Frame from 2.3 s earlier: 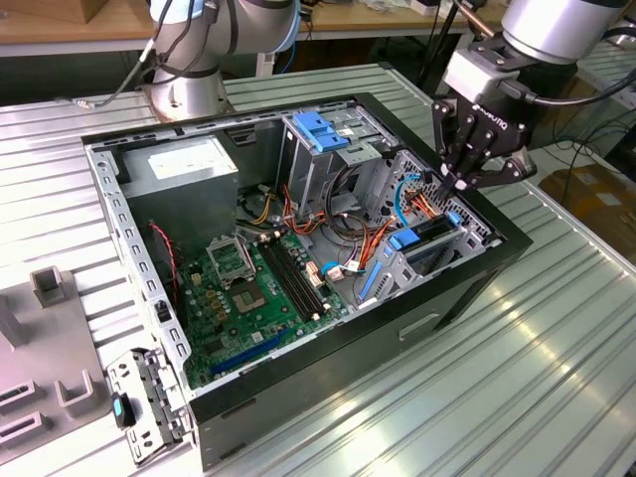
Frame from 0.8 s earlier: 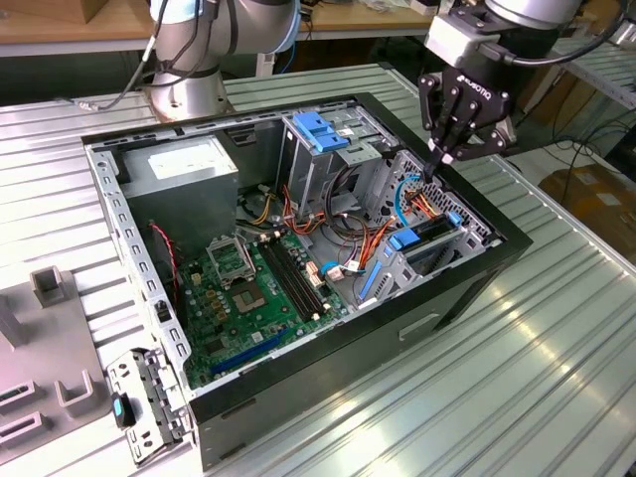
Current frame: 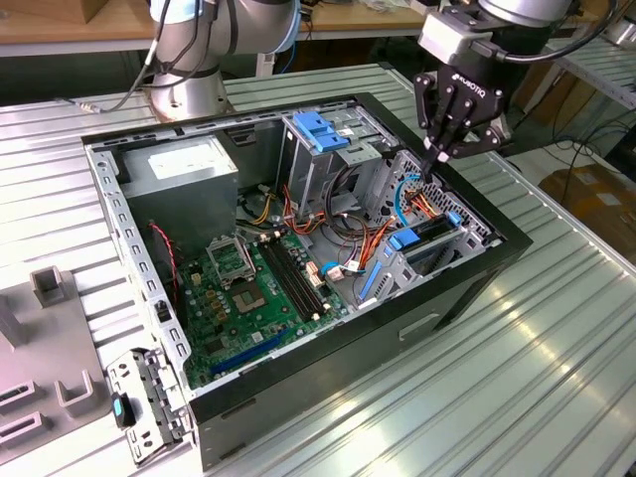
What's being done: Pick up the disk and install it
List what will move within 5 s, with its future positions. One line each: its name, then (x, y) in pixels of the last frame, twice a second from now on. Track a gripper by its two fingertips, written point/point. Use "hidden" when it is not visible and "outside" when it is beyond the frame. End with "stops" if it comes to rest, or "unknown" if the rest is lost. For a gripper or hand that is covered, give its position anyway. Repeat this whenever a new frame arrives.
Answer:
gripper: (432, 169)/(433, 170) (429, 167)/(433, 171) (426, 164)/(431, 169) (425, 164)/(434, 171) (425, 169)/(433, 175) (423, 172)/(430, 177) (427, 179)/(427, 179) (424, 181)/(429, 184) (423, 181)/(431, 187) (425, 183)/(429, 186) (425, 185)/(429, 188)

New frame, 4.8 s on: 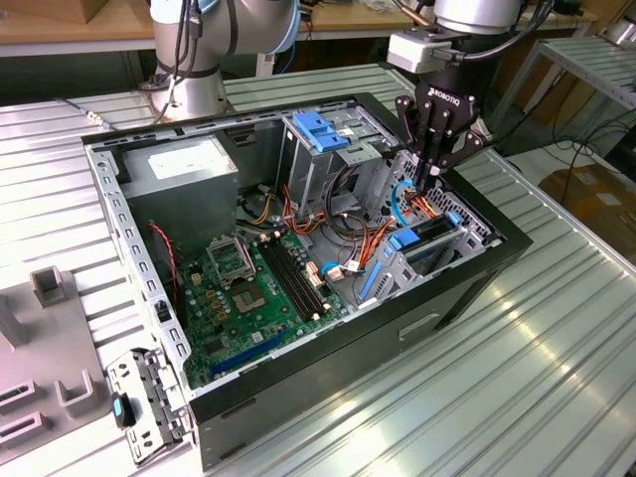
gripper: (425, 184)/(428, 186) (427, 189)/(431, 191) (430, 195)/(433, 198) (434, 205)/(437, 208) (434, 205)/(437, 208) (434, 205)/(437, 208) (433, 207)/(436, 210) (432, 207)/(435, 210) (432, 209)/(435, 213) stops

